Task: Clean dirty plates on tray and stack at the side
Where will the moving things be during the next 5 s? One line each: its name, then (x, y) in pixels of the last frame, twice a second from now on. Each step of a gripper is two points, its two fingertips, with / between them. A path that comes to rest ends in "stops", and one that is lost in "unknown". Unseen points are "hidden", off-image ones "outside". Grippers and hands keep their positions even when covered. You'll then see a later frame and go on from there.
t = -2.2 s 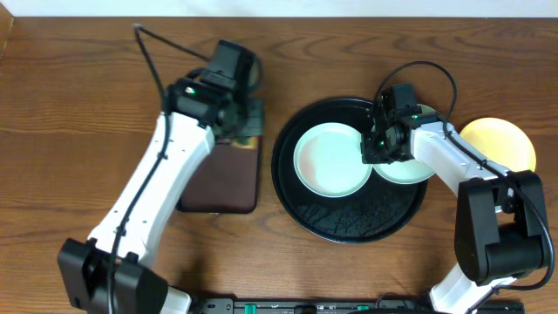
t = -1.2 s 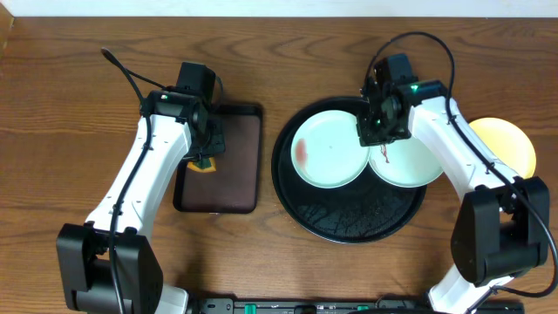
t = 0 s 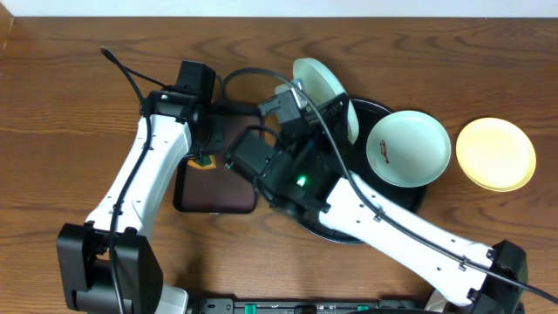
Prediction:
green and yellow sponge: (203, 153) (203, 153) (204, 153) (205, 154) (205, 154) (205, 154) (205, 157) (205, 161) (206, 165) stops
pale green plate: (325, 101) (323, 98) (339, 113) (466, 102) (506, 128) (495, 149) stops
pale green plate: (408, 149) (408, 149) (408, 149) (408, 149) (408, 149) (408, 149) (407, 148) (405, 147) (404, 145) (394, 147) (378, 151)
robot's right gripper: (344, 97)/(344, 97) (343, 97)/(343, 97) (381, 99)/(381, 99) (525, 103)/(525, 103) outside (524, 148)/(536, 165) (465, 121)/(479, 126) (453, 137)/(464, 140) (447, 147)/(447, 147) (441, 152)/(441, 152) (419, 154)/(419, 154)

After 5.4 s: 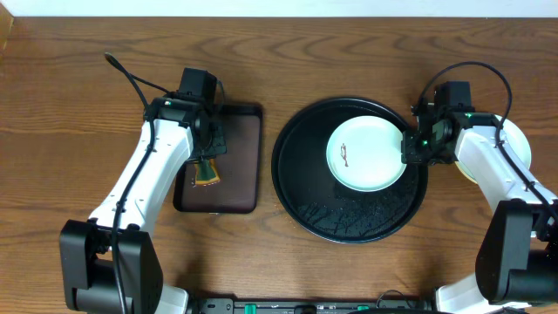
green and yellow sponge: (206, 167) (206, 167) (206, 167) (207, 167) (207, 167) (207, 165) (208, 159) (212, 158) (213, 154) hidden hidden
pale green plate: (367, 154) (356, 159) stops
robot's left gripper: (201, 150)/(204, 150) (201, 150)/(204, 150) (199, 146)/(208, 145) (192, 157)/(209, 153) (201, 169)/(207, 168) (200, 161)/(216, 157) (201, 152)/(218, 148) (203, 157)/(217, 154) (207, 150)/(209, 150) (199, 128)/(201, 128) (187, 115)/(189, 115)
robot's right gripper: (408, 154)/(408, 154) (392, 158)/(398, 158) (392, 151)/(401, 151) (391, 153)/(402, 152) stops

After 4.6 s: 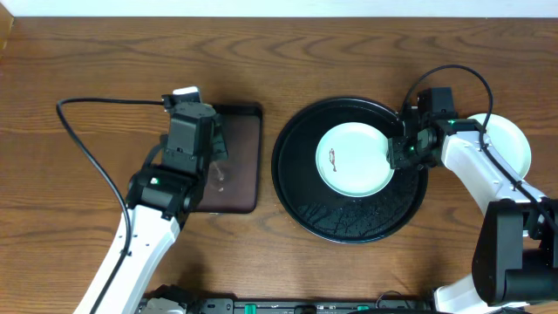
green and yellow sponge: hidden hidden hidden hidden hidden hidden hidden hidden (304, 140) (338, 151) (337, 156)
robot's left gripper: (195, 126)/(197, 125) (189, 117)/(191, 116) (197, 123)/(199, 122) (197, 125)/(199, 124) (197, 125)/(199, 124) (197, 125)/(199, 124) (185, 121)/(187, 121) (234, 121)/(236, 121) (320, 140)/(321, 140) (333, 144)/(335, 144) (332, 151)/(333, 151)
robot's right gripper: (389, 157)/(408, 156) (387, 154)/(409, 153) (389, 154)/(404, 153) (392, 155)/(398, 155) (393, 154)/(393, 154) stops

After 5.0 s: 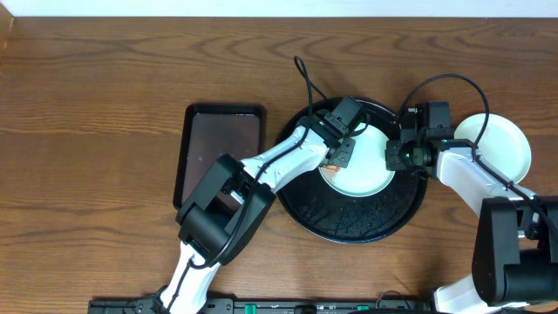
green and yellow sponge: (337, 156) (346, 166) (345, 156) (248, 132) (234, 144) (222, 154) stops
pale green plate: (357, 160) (357, 160) (357, 160) (357, 160) (357, 160) (359, 156) (369, 136) (373, 124) (360, 123) (356, 135) (377, 126)
robot's left gripper: (332, 151)/(333, 151) (351, 175)/(352, 176) (360, 138)/(362, 138) (233, 133)/(234, 133) (215, 151)/(220, 150) (202, 151)/(232, 149) stops
robot's right gripper: (393, 153)/(393, 153) (393, 153)/(393, 153) (393, 154)/(393, 154) (392, 154)/(394, 154) (390, 154)/(395, 154) (392, 155)/(392, 155) (405, 133)/(405, 133) (421, 111)/(421, 111) (370, 120)/(370, 120) (371, 121)/(371, 121) (375, 121)/(375, 121)

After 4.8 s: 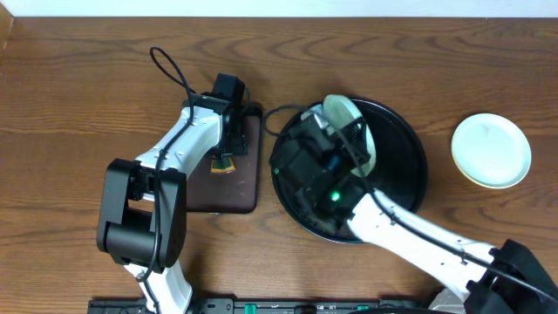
pale green plate: (350, 136) (417, 110) (501, 108) (492, 143) (492, 149) stops
robot's right gripper: (362, 120)/(362, 120) (406, 108)/(406, 108) (546, 133)/(546, 133) (517, 147)/(531, 164) (440, 104)/(463, 109) (379, 117)/(419, 107) (380, 117)/(420, 107) (407, 97)/(459, 81) (449, 162)/(523, 150) (428, 170)/(494, 163) (403, 179)/(455, 169)

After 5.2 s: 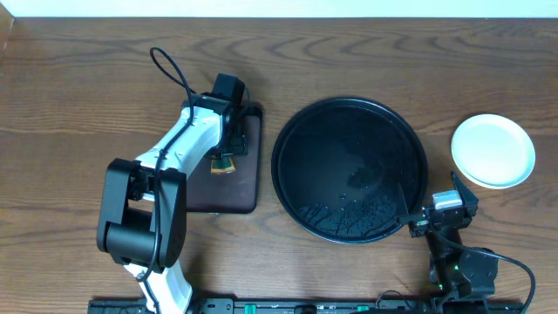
robot's left gripper: (201, 151)/(233, 149) (201, 151)/(232, 149) (201, 151)/(233, 149) (201, 151)/(233, 149) (202, 125)/(238, 122) (107, 159)/(150, 142) (105, 181)/(143, 166) (98, 172)/(135, 165) (109, 169)/(145, 164) (135, 172)/(166, 164) (150, 183)/(184, 175)
robot's right gripper: (400, 183)/(450, 173) (415, 178)/(466, 178) stops

